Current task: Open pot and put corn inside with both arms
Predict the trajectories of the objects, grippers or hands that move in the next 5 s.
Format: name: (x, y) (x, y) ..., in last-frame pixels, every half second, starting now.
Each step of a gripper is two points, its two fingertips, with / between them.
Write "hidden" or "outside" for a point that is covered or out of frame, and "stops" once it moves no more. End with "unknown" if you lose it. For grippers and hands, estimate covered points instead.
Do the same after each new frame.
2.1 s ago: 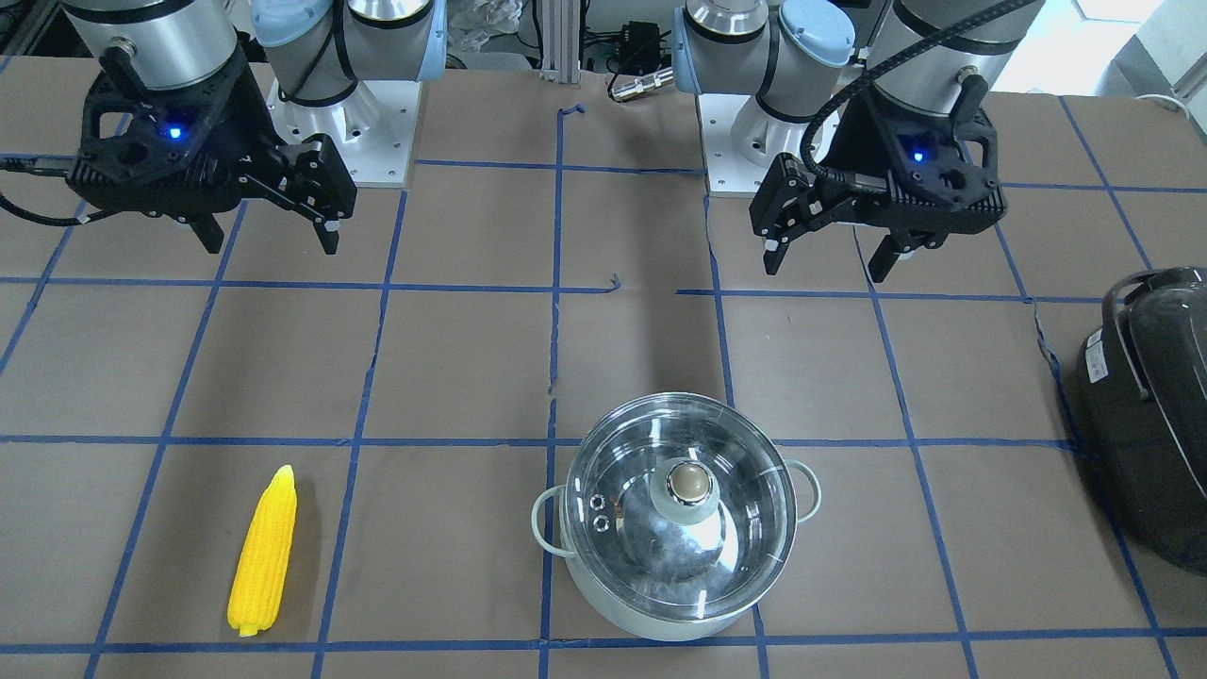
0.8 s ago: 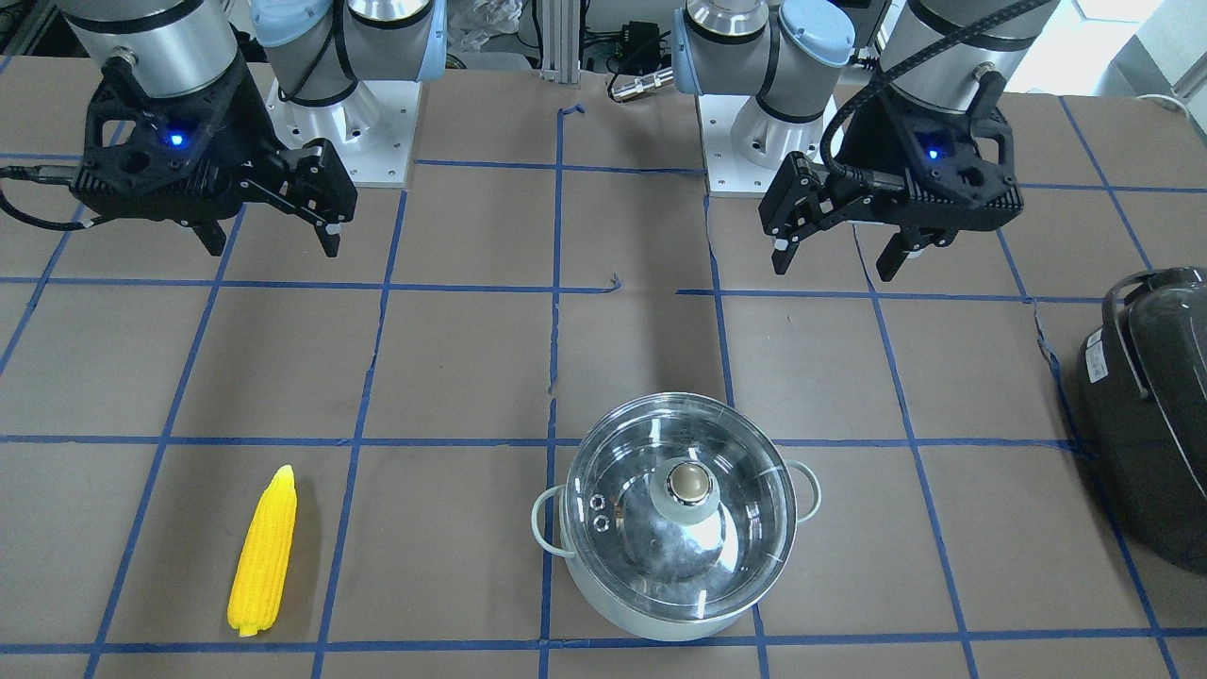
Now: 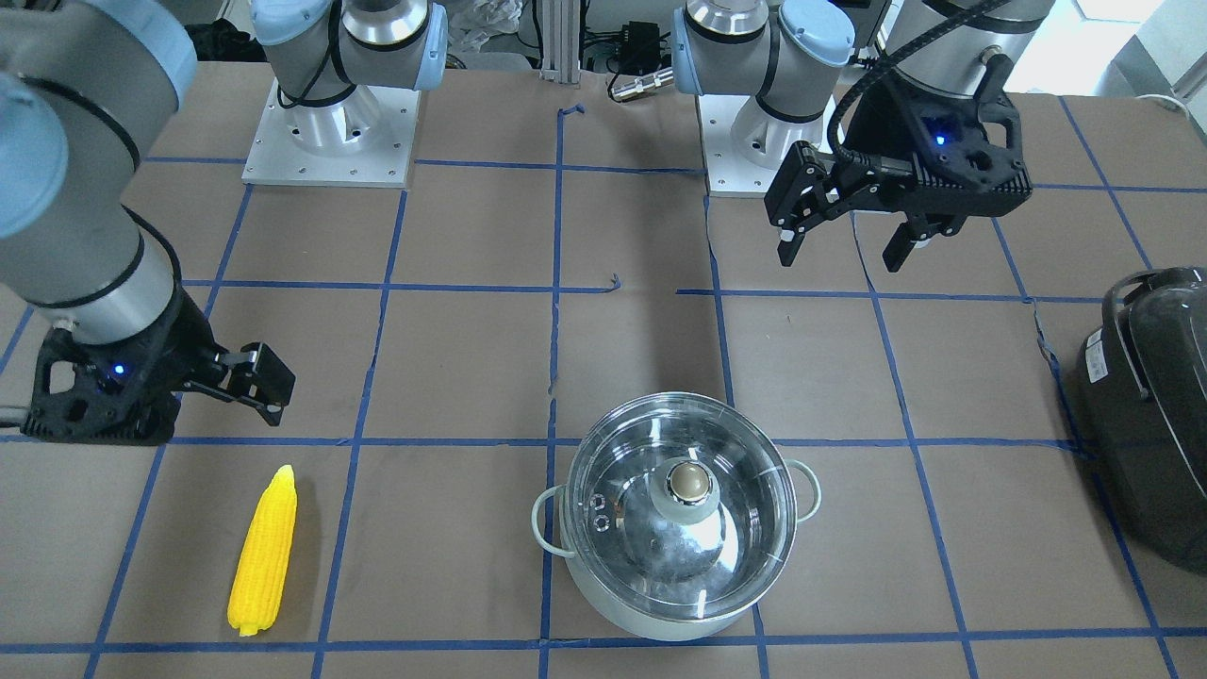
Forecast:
yellow corn cob: (264, 551) (264, 551) (264, 551) (264, 551) (266, 551) (267, 551) (265, 552) (260, 555) (274, 546) (288, 537) (319, 522)
robot's left gripper: (882, 268)/(785, 263) (881, 267)/(785, 262) (881, 269)/(785, 263) (882, 271)/(785, 265) (882, 274)/(786, 269) (881, 275)/(785, 269) (881, 275)/(785, 270) (866, 305)/(773, 301) (800, 413)/(710, 414) (745, 490)/(655, 495) (743, 506)/(656, 511)
robot's right gripper: (276, 412)/(181, 409) (274, 523)/(189, 521) (280, 567)/(200, 563) (295, 575)/(217, 573) (305, 565)/(230, 567) (302, 564)/(240, 566) (289, 567)/(238, 570) (275, 571)/(244, 572) (276, 565)/(249, 567) (304, 553)/(275, 555) (344, 537)/(315, 540)

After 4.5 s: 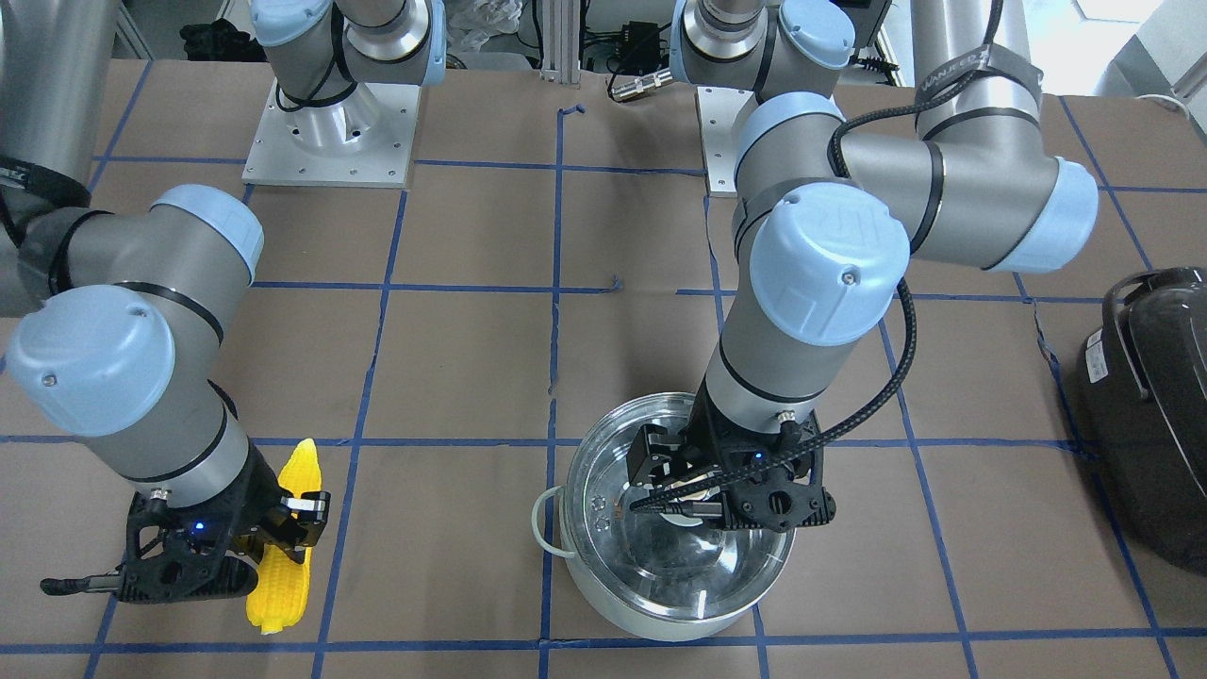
yellow corn cob: (287, 538) (318, 523) (349, 508) (378, 492) (405, 474) (431, 457) (595, 424) (635, 445) (651, 477) (666, 509) (666, 515)
glass pot lid: (681, 502) (681, 502) (681, 502) (701, 500) (742, 495) (783, 491) (891, 484) (924, 491) (942, 501) (959, 511) (959, 510)
robot's left gripper: (746, 488)/(656, 493) (743, 507)/(656, 512) (737, 497)/(654, 501) (712, 492)/(666, 494) (724, 488)/(676, 490) (833, 481)/(783, 482) (931, 478)/(884, 481) (963, 476)/(918, 476) (960, 476)/(916, 474) (992, 506)/(948, 500) (989, 512)/(948, 503)
robot's right gripper: (303, 554)/(274, 556) (342, 538)/(313, 541) (376, 517)/(345, 520) (384, 511)/(353, 514) (389, 509)/(358, 512) (469, 457)/(436, 458) (614, 422)/(581, 422) (699, 453)/(662, 454) (720, 488)/(676, 488) (746, 488)/(672, 488) (734, 463)/(641, 469)

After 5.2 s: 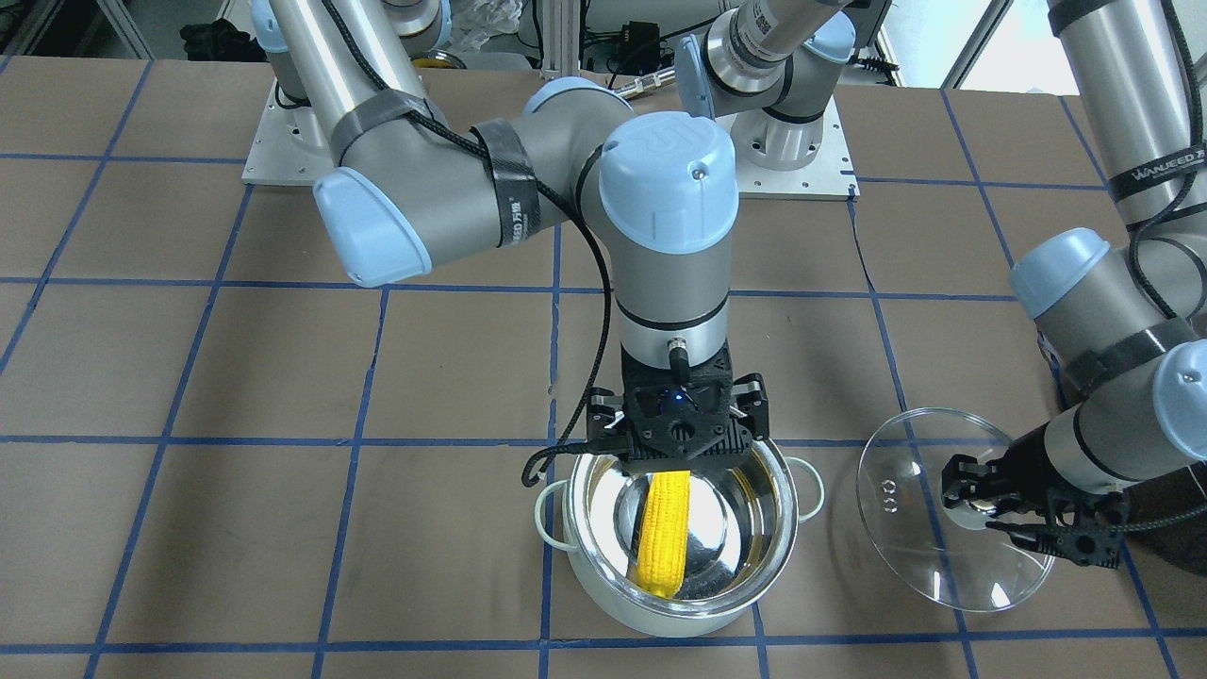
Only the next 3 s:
glass pot lid: (956, 509) (946, 499) (935, 488) stops
robot's left gripper: (983, 503)/(944, 494) (963, 483)/(926, 475) (980, 480)/(919, 467) (1005, 456)/(927, 438) (1001, 380)/(909, 363) (971, 344)/(879, 336) (926, 331)/(834, 332)
robot's right gripper: (682, 441)/(586, 448) (478, 343)/(371, 351) (397, 264)/(291, 273) (360, 277)/(253, 285) (345, 274)/(236, 280) (317, 277)/(206, 279) (301, 280)/(190, 280)

